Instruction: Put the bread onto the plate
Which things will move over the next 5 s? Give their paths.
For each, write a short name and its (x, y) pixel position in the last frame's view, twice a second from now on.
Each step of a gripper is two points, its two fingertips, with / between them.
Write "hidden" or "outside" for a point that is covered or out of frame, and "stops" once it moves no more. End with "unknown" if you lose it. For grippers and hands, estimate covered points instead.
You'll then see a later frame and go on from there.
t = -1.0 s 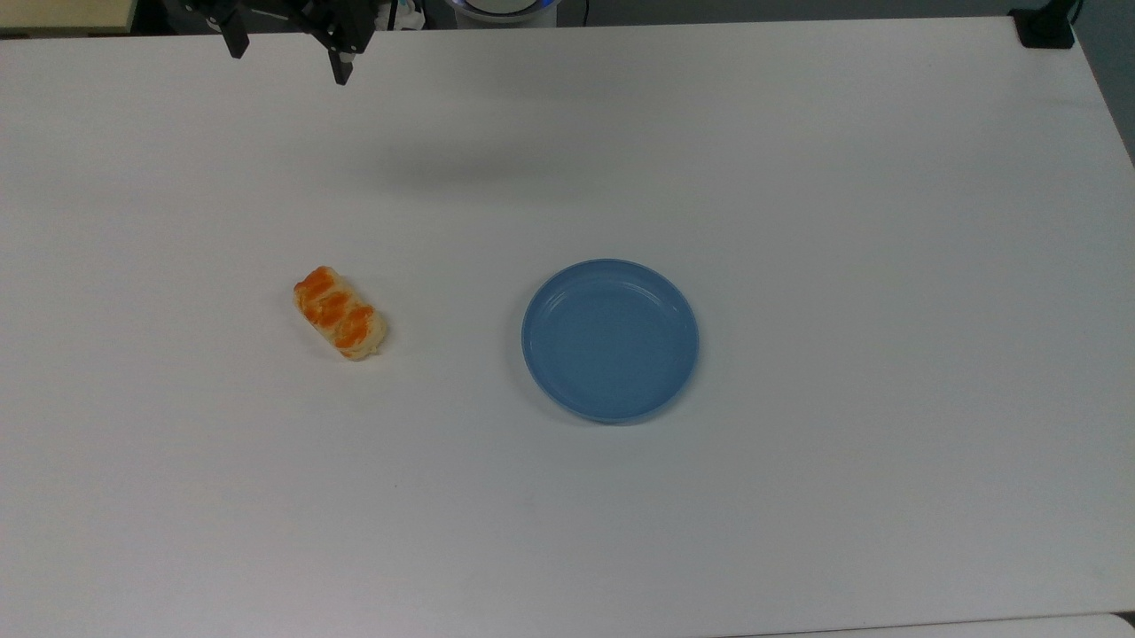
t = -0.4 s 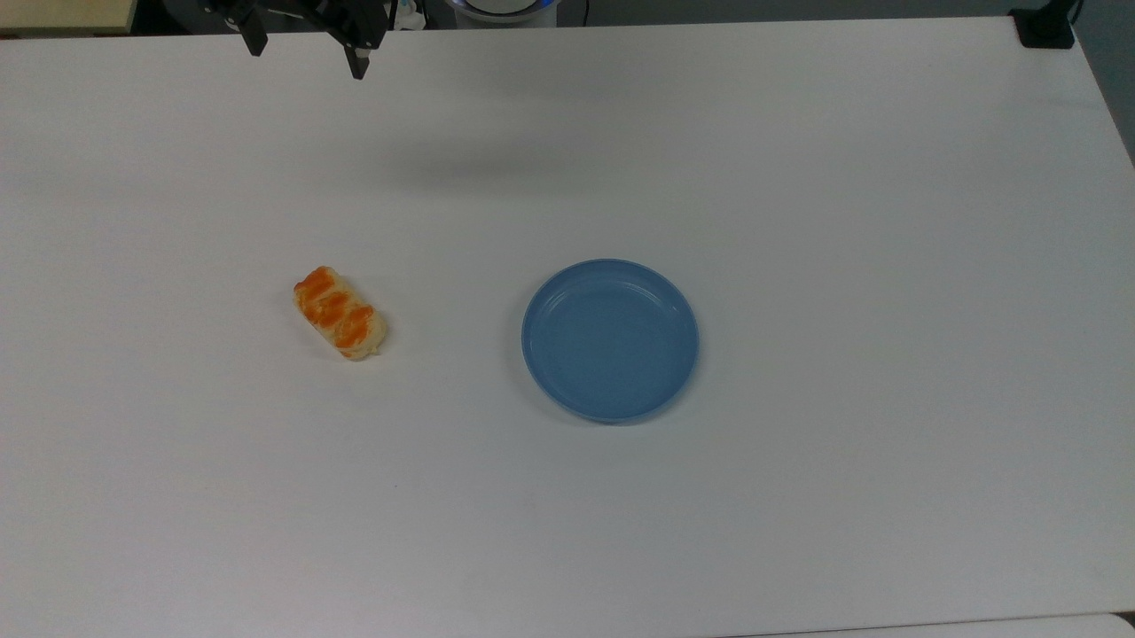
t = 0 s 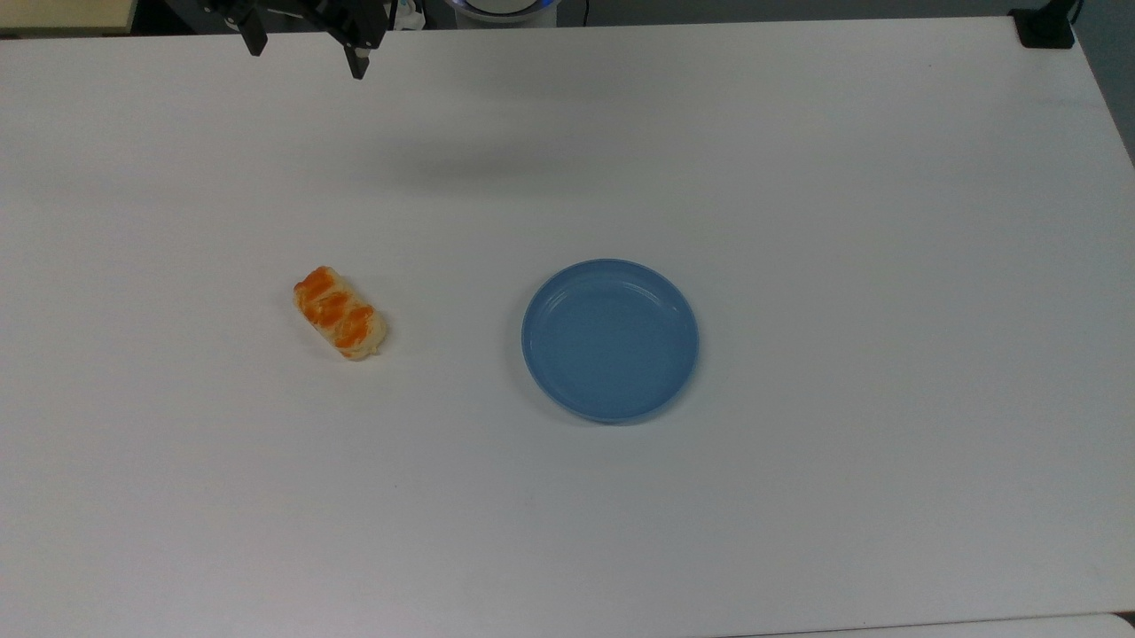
golden bread roll: (340, 314) (340, 314) (340, 314) (340, 314) (340, 314) (341, 314) (346, 313) (356, 303) (504, 295) (617, 304) (615, 328)
gripper: (264, 56)/(357, 76) (264, 56)/(358, 76) (268, 57)/(362, 77) (316, 101)/(410, 116) (333, 262)/(423, 262) (273, 304)/(354, 281) (319, 339)/(387, 317) (336, 321)/(379, 312) (508, 305)/(552, 299) (598, 309)/(647, 307) (582, 303)/(663, 302)

